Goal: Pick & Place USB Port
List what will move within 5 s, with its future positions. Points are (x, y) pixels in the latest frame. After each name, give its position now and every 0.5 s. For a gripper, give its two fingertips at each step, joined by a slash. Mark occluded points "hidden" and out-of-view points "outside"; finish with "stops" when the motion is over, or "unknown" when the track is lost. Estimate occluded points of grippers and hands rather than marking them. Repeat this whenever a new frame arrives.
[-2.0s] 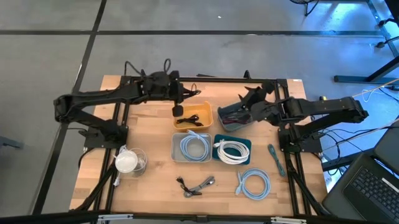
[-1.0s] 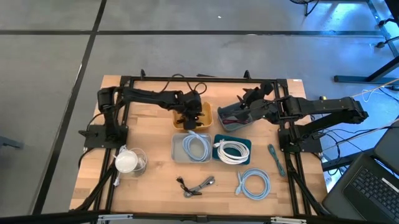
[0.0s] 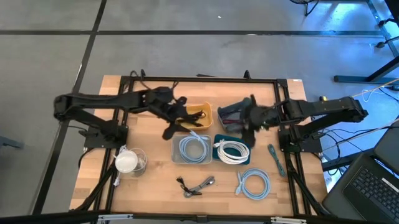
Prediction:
light blue cable coil: (254, 184) (254, 184) (254, 184) (254, 184) (256, 185) (236, 171) (220, 139) (210, 126) (204, 123) (201, 121) (199, 116)
robot's left gripper: (194, 123)/(191, 131) (184, 116)/(182, 125) (184, 115)/(181, 125) (184, 116)/(181, 125) (184, 116)/(181, 125) (184, 116)/(181, 125) (188, 119)/(184, 130) (203, 122)/(199, 132) (203, 127)/(198, 137) (203, 122)/(199, 133) (201, 130)/(200, 132)
robot's right gripper: (234, 131)/(236, 124) (247, 175)/(249, 168) (254, 176)/(257, 169) (253, 174)/(256, 168) (269, 173)/(269, 173) (247, 161)/(247, 160) (232, 127)/(232, 126) (222, 111)/(222, 110) (216, 105)/(217, 104) (211, 105)/(211, 105) (210, 106)/(212, 103)

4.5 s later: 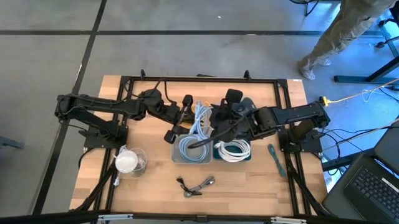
light blue cable coil: (201, 121) (199, 116) (201, 117) (196, 120) (195, 133) (188, 133) (189, 139) (194, 139) stops
robot's left gripper: (203, 122)/(199, 133) (201, 130)/(200, 132) (201, 128)/(200, 129) (200, 121)/(200, 123) (192, 143)/(191, 144) (187, 147)/(186, 148) (187, 151)/(186, 152) (189, 145)/(186, 151) (191, 144)/(189, 154) (175, 145)/(173, 156) (170, 141)/(168, 152)
robot's right gripper: (211, 105)/(211, 105) (210, 106)/(212, 103) (218, 100)/(223, 93) (235, 112)/(240, 103) (243, 101)/(249, 94) (243, 100)/(249, 92) (242, 104)/(248, 97) (242, 106)/(247, 99) (242, 109)/(247, 101) (221, 153)/(221, 143) (211, 175)/(209, 167)

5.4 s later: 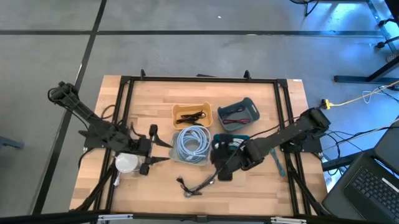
black bundled cable: (188, 188) (188, 188) (188, 188) (188, 188) (188, 190) (180, 154) (184, 110) (194, 106) (193, 112) stops
robot's left gripper: (173, 148)/(171, 158) (183, 176)/(179, 185) (186, 184)/(181, 190) (185, 184)/(181, 190) (183, 189)/(182, 190) (178, 164)/(178, 164) (181, 104)/(181, 104) (189, 108)/(189, 109) (189, 117)/(189, 117) (186, 116)/(185, 120) (188, 122)/(187, 128)
robot's right gripper: (214, 161)/(214, 153) (228, 143)/(230, 135) (229, 144)/(232, 136) (228, 147)/(231, 139) (228, 145)/(231, 137) (227, 137)/(231, 129) (230, 122)/(235, 115) (240, 107)/(245, 100) stops

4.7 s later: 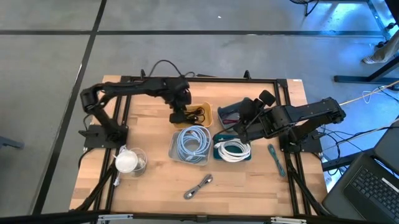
light blue cable coil: (194, 142) (194, 142) (194, 142) (192, 145) (190, 149) (190, 143) (188, 142) (185, 138) stops
light blue cable coil: (192, 148) (192, 148) (192, 148) (190, 150) (188, 152) (188, 149) (186, 148) (184, 144) stops
robot's left gripper: (186, 111)/(186, 117) (191, 140)/(189, 146) (199, 165)/(198, 172) (200, 178)/(200, 184) (197, 184)/(196, 191) (198, 184)/(197, 190) (199, 185)/(198, 191) (198, 180)/(197, 184) (199, 185)/(197, 192) (203, 186)/(202, 195) (204, 188)/(203, 198)
robot's right gripper: (241, 108)/(247, 102) (242, 109)/(247, 102) (242, 108)/(247, 101) (242, 108)/(247, 101) (241, 109)/(246, 102) (241, 110)/(246, 103) (240, 110)/(245, 103) (240, 111)/(245, 104) (240, 111)/(245, 104) (240, 114)/(245, 107) (240, 121)/(244, 114)

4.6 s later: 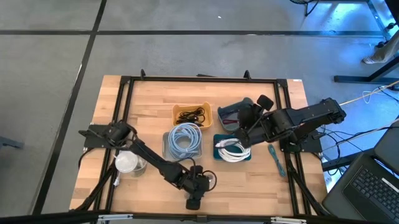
gray bundled cable: (198, 187) (198, 187) (198, 187) (198, 187) (199, 188) (193, 164) (178, 135) (182, 132) (185, 130) (195, 126) (215, 119)
robot's left gripper: (203, 186)/(202, 195) (204, 190)/(203, 199) (197, 181)/(197, 190) (195, 181)/(196, 189) (197, 188)/(197, 188) (193, 162)/(193, 163) (185, 136)/(185, 137) (185, 133)/(185, 133) (188, 131)/(187, 131) (191, 127)/(190, 131) (192, 124)/(191, 132)
robot's right gripper: (240, 116)/(245, 108) (240, 121)/(244, 114) (239, 122)/(244, 115) (239, 122)/(244, 115) (239, 122)/(244, 115) (237, 125)/(242, 117) (212, 139)/(215, 130) (190, 137)/(192, 127) (183, 133)/(184, 125) (200, 114)/(200, 114) (234, 106)/(234, 106)

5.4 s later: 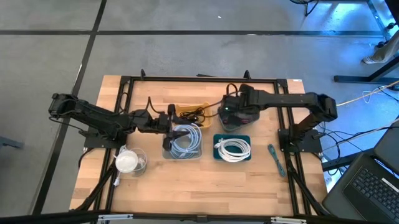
gray bundled cable: (231, 114) (232, 116) hidden (237, 117) stops
robot's left gripper: (191, 124)/(191, 132) (191, 124)/(191, 132) (191, 123)/(190, 131) (191, 125)/(190, 133) (191, 125)/(190, 132) (191, 125)/(190, 132) (191, 126)/(190, 133) (191, 128)/(190, 135) (190, 133)/(189, 139) stops
robot's right gripper: (235, 104)/(236, 104) (235, 116)/(236, 115) (232, 118)/(234, 113) (235, 117)/(237, 112) (235, 119)/(237, 113) (238, 117)/(241, 109) (267, 135)/(270, 129) (265, 152)/(269, 147) (265, 155)/(270, 150) (274, 158)/(280, 155) (275, 160)/(281, 157)

